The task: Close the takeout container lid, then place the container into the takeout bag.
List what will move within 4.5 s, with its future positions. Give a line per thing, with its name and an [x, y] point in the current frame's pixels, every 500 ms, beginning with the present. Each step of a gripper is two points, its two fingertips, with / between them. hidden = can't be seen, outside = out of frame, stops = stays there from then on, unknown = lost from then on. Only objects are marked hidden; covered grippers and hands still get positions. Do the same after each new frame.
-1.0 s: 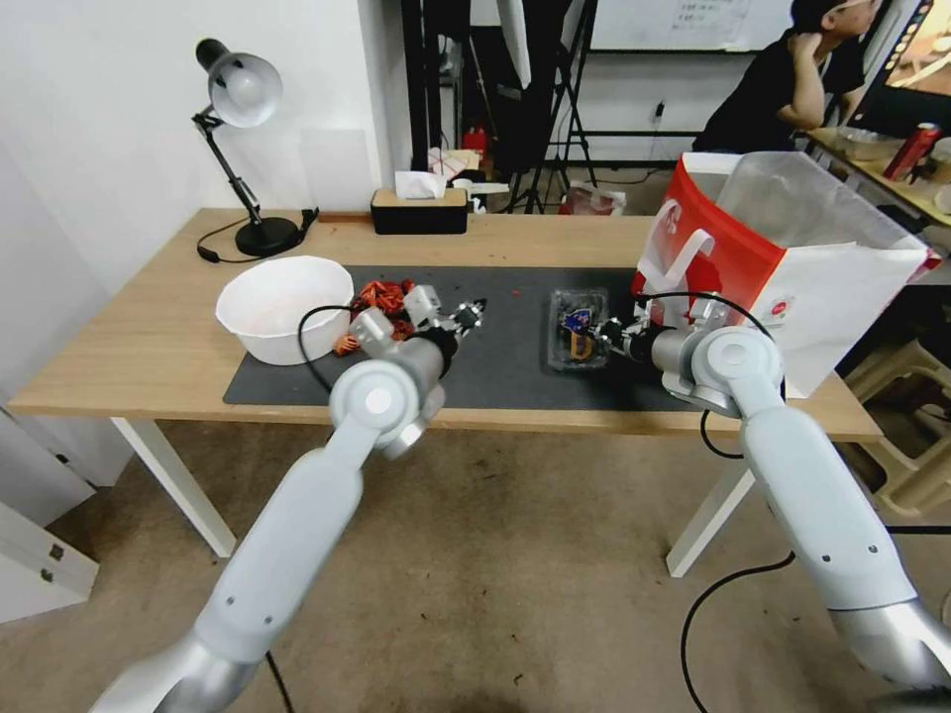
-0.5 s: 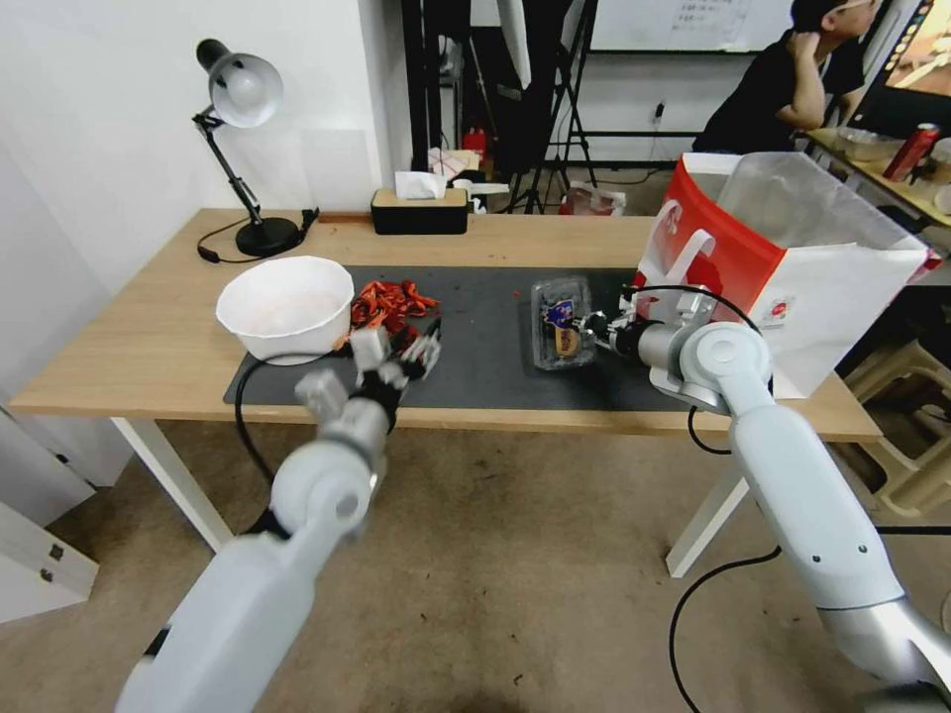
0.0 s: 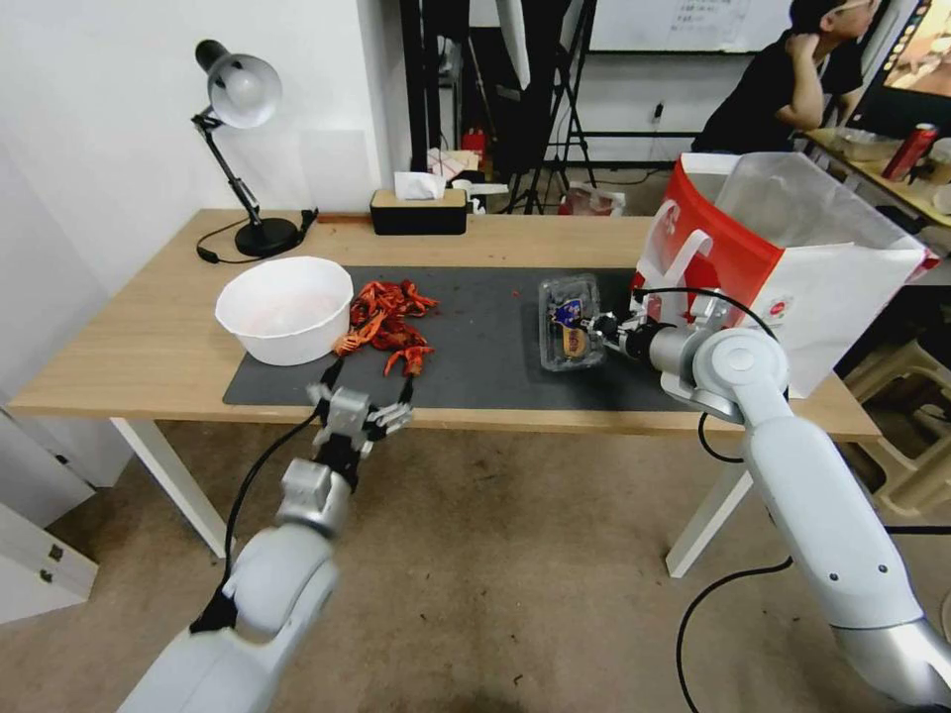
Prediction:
clear plastic takeout container: [571, 322] [570, 293] [595, 216] [685, 140] [824, 104] [774, 195] hidden hidden hidden hidden
robot's left gripper: [342, 365]/[408, 379] [333, 424]/[401, 432] [329, 439]/[397, 444] [331, 443]/[399, 448] [333, 447]/[401, 451] [333, 447]/[401, 450] [330, 444]/[398, 448] [324, 448]/[393, 450] [320, 448]/[390, 449] [325, 455]/[394, 456]
robot's right gripper: [578, 322]/[578, 322] [576, 308]/[576, 308] [591, 228]/[591, 228] [702, 106]/[701, 106] [874, 80]/[874, 80] [823, 168]/[803, 161] [821, 174]/[764, 155] [757, 185]/[687, 193] [739, 344]/[667, 354] [726, 430]/[656, 434]

